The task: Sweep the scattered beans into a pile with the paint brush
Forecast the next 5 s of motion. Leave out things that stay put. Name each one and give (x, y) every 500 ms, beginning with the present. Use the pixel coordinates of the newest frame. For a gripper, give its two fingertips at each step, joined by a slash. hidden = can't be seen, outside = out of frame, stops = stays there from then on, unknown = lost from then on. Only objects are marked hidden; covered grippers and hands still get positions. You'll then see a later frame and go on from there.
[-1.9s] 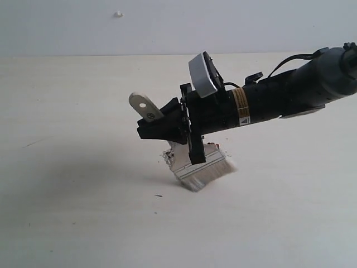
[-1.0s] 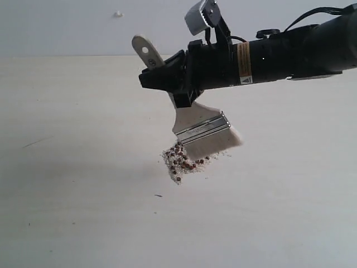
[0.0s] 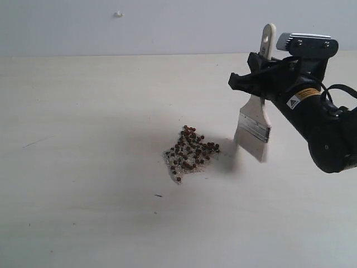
wide paint brush: (256, 106) (242, 121) (237, 114) (243, 98) (245, 103) (223, 109) (219, 110) (222, 98) (218, 80) (213, 60) (189, 66)
robot's right gripper: (251, 56)/(256, 56) (234, 76)/(239, 76) (224, 68)/(228, 68) (226, 51)/(231, 50) (238, 57)/(243, 56) (211, 63)/(215, 62) (206, 64)/(211, 64) (207, 58)/(211, 57) (217, 31)/(221, 30) (189, 23)/(191, 21) (161, 35)/(163, 34)

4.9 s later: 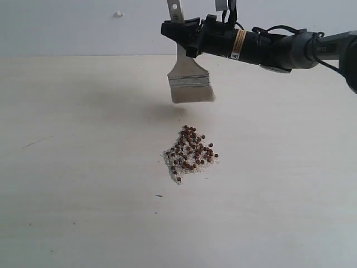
wide paint brush: (189, 61) (190, 86) (195, 98) (192, 92) (186, 82) (186, 85) (186, 89) (186, 97) (178, 99) (176, 96) (184, 77)
robot's right gripper: (164, 25)/(166, 24) (159, 58)/(160, 57) (160, 74)/(161, 73) (153, 68)/(154, 67) (151, 56)/(152, 54) (151, 48)/(152, 46) (149, 64)/(150, 62) (147, 68)/(148, 66) (142, 68)/(143, 67) (137, 71)/(138, 69) (141, 54)/(142, 52)

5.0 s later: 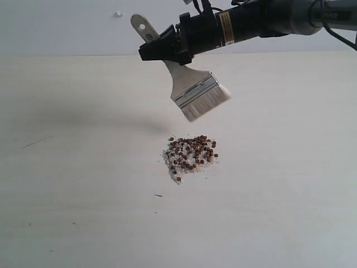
wide paint brush: (184, 77) (234, 60) (259, 85) (277, 102) (291, 113) (244, 104) (206, 132) (179, 142) (184, 128) (182, 108) (276, 104)
robot's right gripper: (141, 54)/(142, 52) (191, 21)/(192, 20) (223, 27)/(226, 27) (238, 51)/(241, 52) (258, 66)/(262, 67) (210, 53)/(213, 52) (166, 93)/(169, 90) (137, 107)/(139, 104) (149, 91)/(152, 88) (145, 64)/(148, 62) (233, 54)/(237, 55)

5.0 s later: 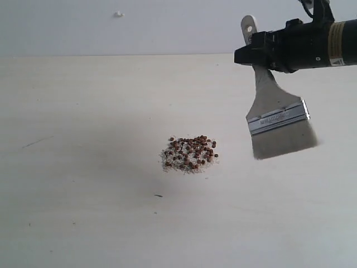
wide paint brush: (276, 104) (261, 137) (261, 138) (255, 142) (253, 143) (250, 145) stops
robot's right gripper: (233, 54)/(237, 55) (223, 96)/(226, 97) (226, 100)/(228, 102) (228, 100)/(233, 103) (238, 88)/(247, 92) (257, 38)/(258, 38) (324, 6)/(324, 7) outside outside outside outside

